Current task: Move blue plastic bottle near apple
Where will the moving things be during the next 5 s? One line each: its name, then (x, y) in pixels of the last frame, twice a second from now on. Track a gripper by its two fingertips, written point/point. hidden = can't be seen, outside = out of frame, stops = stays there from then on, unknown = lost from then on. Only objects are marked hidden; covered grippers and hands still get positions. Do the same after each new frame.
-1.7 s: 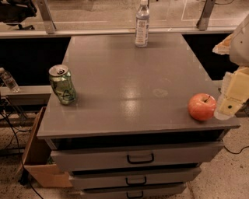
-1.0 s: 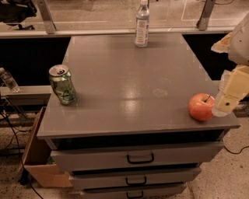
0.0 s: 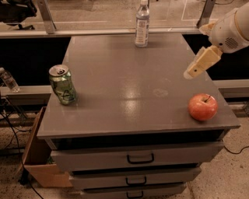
robot gripper: (188, 76)/(200, 30) (179, 68)/(197, 27) (170, 61)/(193, 25) (159, 52)/(187, 23) (149, 42)/(180, 19) (141, 34)/(174, 16) (135, 31)/(165, 16) (129, 30)/(158, 16) (126, 28)/(150, 17) (131, 26)/(145, 19) (136, 26)/(147, 20)

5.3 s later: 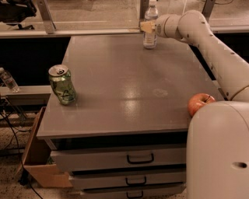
clear plastic bottle with blue label: (151, 25) (154, 24) (156, 27) (159, 31) (164, 36) (173, 44) (180, 52) (186, 57) (192, 60) (195, 64) (195, 70)
robot gripper: (140, 26)/(151, 21) (143, 26)/(153, 20) (145, 29)/(155, 23) (147, 34)/(157, 26) (152, 39)/(162, 30) (160, 47)/(170, 37) (167, 56)/(177, 44) (173, 61)/(182, 49) (179, 65)/(188, 52) (184, 70)/(191, 56) (185, 75)/(192, 61)

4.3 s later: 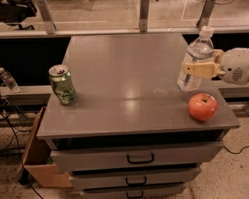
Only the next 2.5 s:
clear plastic bottle with blue label: (195, 63) (195, 68) (195, 74) (195, 78) stops
robot gripper: (184, 68)/(191, 55) (184, 73)/(191, 60) (185, 79)/(192, 64) (186, 85)/(193, 68) (188, 94)/(198, 65) (192, 95)/(201, 61)

